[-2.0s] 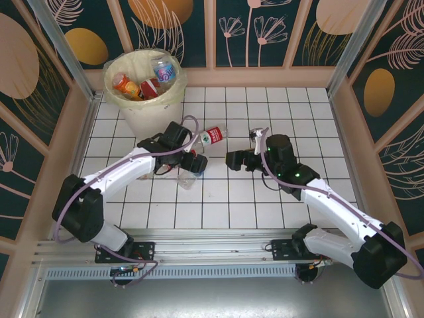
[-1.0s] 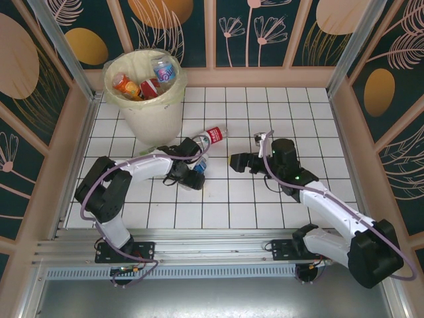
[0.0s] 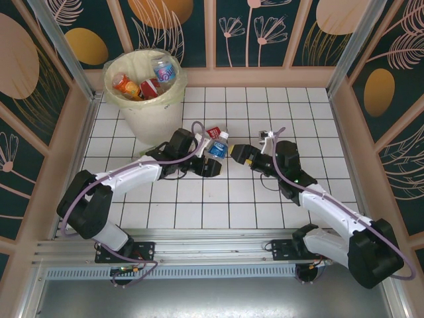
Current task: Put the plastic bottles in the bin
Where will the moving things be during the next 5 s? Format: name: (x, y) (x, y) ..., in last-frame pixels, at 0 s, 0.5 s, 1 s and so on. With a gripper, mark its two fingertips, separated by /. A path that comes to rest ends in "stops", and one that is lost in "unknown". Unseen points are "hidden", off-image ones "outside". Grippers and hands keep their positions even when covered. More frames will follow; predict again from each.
small blue-label bottle with white cap: (216, 152) (222, 114) (201, 65) (159, 46) (145, 52) (144, 62) (142, 68) stops
robot's left gripper: (211, 165)/(221, 169) (219, 123)/(230, 128) (198, 80)/(211, 82) (154, 65)/(168, 63) (141, 73)/(156, 69) (139, 78)/(155, 71) (130, 76)/(150, 67) (135, 75)/(156, 74) (189, 108)/(205, 119) (207, 122)/(222, 135) (205, 129)/(218, 144)
robot's right gripper: (230, 149)/(241, 154) (231, 157)/(242, 149) (243, 155)/(257, 140) (247, 153)/(263, 138) (245, 147)/(263, 138) (246, 145)/(264, 138) (245, 144)/(264, 138) (243, 145)/(262, 140) (242, 147)/(260, 140) (243, 150)/(261, 143) (242, 152)/(260, 145)

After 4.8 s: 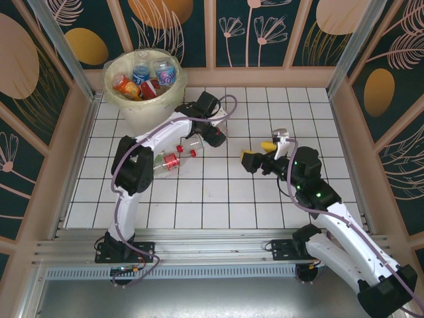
clear bottle with red and white label: (204, 138) (204, 138) (209, 132) (206, 117) (189, 88) (171, 59) (153, 43) (139, 50) (143, 62) (142, 72) (138, 81)
tall clear cola bottle with red cap: (165, 164) (165, 164) (168, 173) (170, 177) (169, 174) (168, 172) (166, 169) (166, 168) (166, 169) (167, 171) (168, 174)
robot's left gripper: (205, 125)/(219, 140) (208, 129)/(220, 143) (214, 129)/(222, 138) (224, 109)/(234, 117) (220, 65)/(232, 70) (177, 32)/(193, 33) (136, 26)/(154, 23) (122, 32)/(139, 28) (133, 52)/(147, 45) (126, 60)/(145, 47) (115, 50)/(141, 43)
robot's right gripper: (242, 151)/(261, 144) (242, 152)/(260, 145) (242, 152)/(260, 145) (242, 152)/(260, 145) (219, 173)/(233, 165) (189, 187)/(204, 181) (176, 182)/(190, 178) (175, 181)/(190, 177) (175, 181)/(190, 177) (176, 182)/(191, 178) (181, 183)/(195, 175)

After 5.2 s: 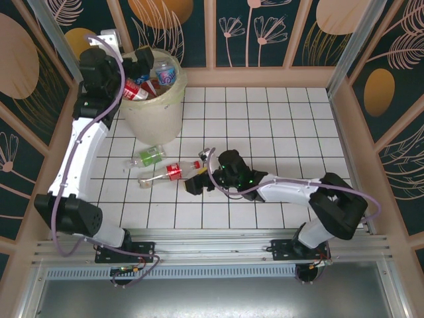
tall clear cola bottle with red cap: (168, 173) (168, 173) (168, 173) (168, 173) (167, 174) (166, 179) (172, 178) (178, 176) (184, 174) (190, 172) (204, 153)
robot's left gripper: (118, 51)/(145, 48) (165, 106)/(188, 113) (183, 138)/(201, 150) (178, 152)/(196, 165) (174, 163)/(190, 175) (174, 167)/(186, 176) (182, 163)/(195, 169) (190, 153)/(208, 156) (184, 161)/(204, 168) (184, 168)/(198, 173) (208, 149)/(221, 152)
robot's right gripper: (185, 183)/(198, 173) (204, 181)/(216, 167) (219, 177)/(232, 163) (220, 176)/(233, 163) (220, 177)/(233, 163) (221, 177)/(233, 164) (221, 178)/(234, 164) (221, 177)/(234, 164) (221, 177)/(234, 164) (221, 176)/(234, 163) (223, 174)/(236, 161)

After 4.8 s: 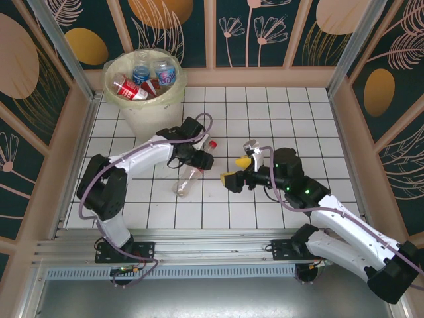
small blue-label bottle with white cap: (141, 70) (141, 70) (141, 70) (141, 70) (141, 70) (141, 70) (138, 73) (134, 76) stops
tall clear cola bottle with red cap: (195, 170) (223, 119) (178, 74) (129, 36) (134, 41) (134, 46) (133, 49) (132, 51) (132, 49) (138, 60) (143, 71)
robot's left gripper: (195, 161)/(209, 165) (225, 108)/(237, 113) (186, 56)/(201, 60) (117, 25)/(137, 22) (119, 31)/(136, 30) (120, 36)/(138, 37) (116, 44)/(133, 44) (118, 38)/(134, 39) (113, 21)/(128, 17) (128, 56)/(137, 47) (129, 66)/(143, 53)
robot's right gripper: (222, 175)/(235, 162) (227, 168)/(239, 152) (228, 164)/(241, 149) (226, 162)/(239, 148) (224, 164)/(237, 151) (223, 166)/(236, 153) (220, 167)/(234, 154) stops

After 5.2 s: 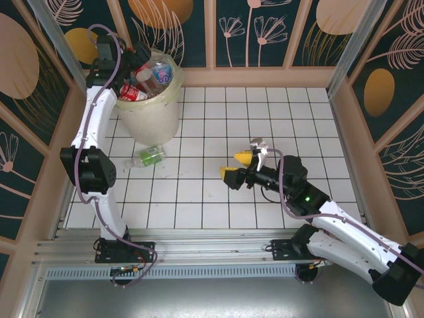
green-label bottle: (146, 158) (146, 158) (146, 158) (146, 158) (146, 158) (146, 158) (147, 158) (150, 161) (160, 164) (172, 166) (188, 161)
robot's left gripper: (125, 65)/(143, 50) (106, 55)/(132, 49) (125, 104)/(151, 103) (139, 134)/(164, 135) (142, 145)/(165, 152) (142, 152)/(163, 162) (139, 151)/(159, 161) (144, 152)/(164, 161) (158, 165)/(178, 172) (166, 165)/(178, 169) (183, 161)/(192, 165)

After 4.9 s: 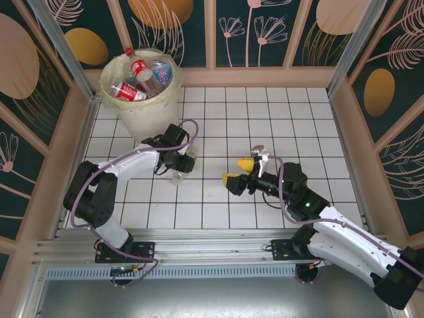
green-label bottle: (185, 164) (207, 138) (207, 76) (155, 42) (123, 36) (121, 53) (121, 54) (120, 55) hidden hidden (115, 68)
robot's left gripper: (180, 163)/(189, 166) (203, 138)/(211, 142) (204, 77)/(214, 83) (147, 43)/(161, 46) (111, 34)/(128, 37) (106, 54)/(122, 58) (106, 61)/(122, 66) (102, 60)/(127, 65) (103, 45)/(132, 47) (149, 33)/(178, 38) (189, 69)/(213, 78)
robot's right gripper: (224, 175)/(237, 162) (226, 175)/(239, 160) (228, 169)/(242, 154) (227, 166)/(241, 151) (224, 165)/(239, 151) (224, 165)/(238, 151) (224, 165)/(238, 151) (224, 165)/(239, 151) (224, 164)/(239, 150) (226, 157)/(243, 145) (242, 143)/(265, 137)

